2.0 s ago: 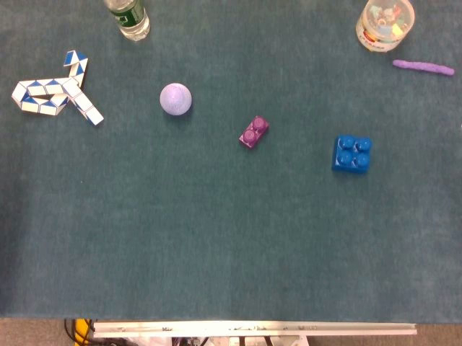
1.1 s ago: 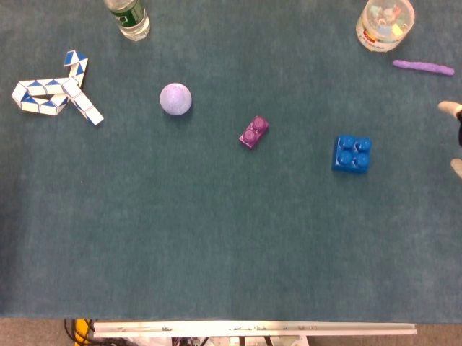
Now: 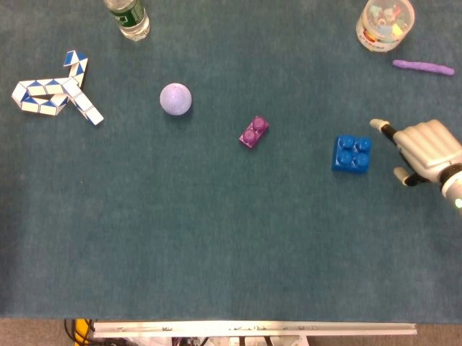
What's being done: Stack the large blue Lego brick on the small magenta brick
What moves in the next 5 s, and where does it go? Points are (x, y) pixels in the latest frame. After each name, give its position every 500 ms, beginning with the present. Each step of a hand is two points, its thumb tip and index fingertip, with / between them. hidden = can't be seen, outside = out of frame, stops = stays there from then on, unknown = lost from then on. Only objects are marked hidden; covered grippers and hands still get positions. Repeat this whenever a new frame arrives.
large blue Lego brick: (352, 154) (352, 154) (349, 162) (351, 165) (351, 165) (351, 165) (351, 165) (350, 165) (348, 163) (347, 161) (333, 154)
five-fingered robot hand: (396, 170)/(372, 123) (391, 192)/(361, 130) (391, 204)/(359, 142) (397, 207)/(368, 144) (389, 188)/(355, 125) (379, 180)/(335, 129) (373, 178)/(329, 137) (366, 177)/(319, 137) (362, 176)/(318, 136) (363, 176)/(329, 141) (350, 170)/(316, 130)

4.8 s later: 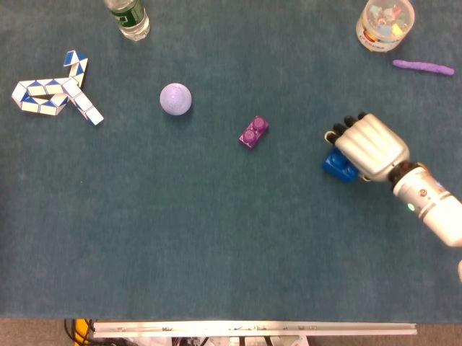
large blue Lego brick: (345, 159) (314, 147) (289, 136) (284, 131) (270, 134) (266, 133) (268, 131) (266, 132) (265, 133) stops
five-fingered robot hand: (362, 176)/(328, 137) (332, 161)/(300, 119) (308, 149)/(269, 108) (301, 143)/(262, 107) (287, 146)/(247, 111) (283, 145)/(243, 111) (284, 143)/(246, 110) (283, 145)/(244, 111) (282, 147)/(244, 111) (279, 148)/(243, 111) (278, 148)/(242, 110)

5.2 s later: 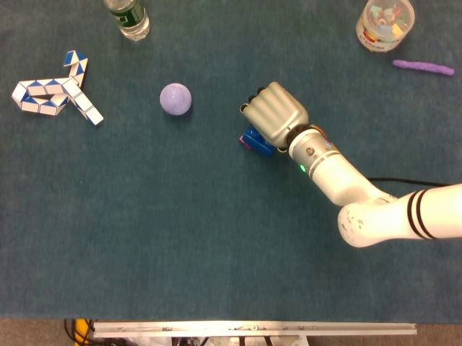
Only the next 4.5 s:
five-fingered robot hand: (279, 148)/(243, 110) (279, 149)/(244, 112) (281, 150)/(246, 113) (283, 151)/(247, 115) (282, 151)/(244, 113) (282, 151)/(237, 107) (293, 136)/(245, 76) (383, 122)/(364, 70) (453, 141)/(448, 95) outside

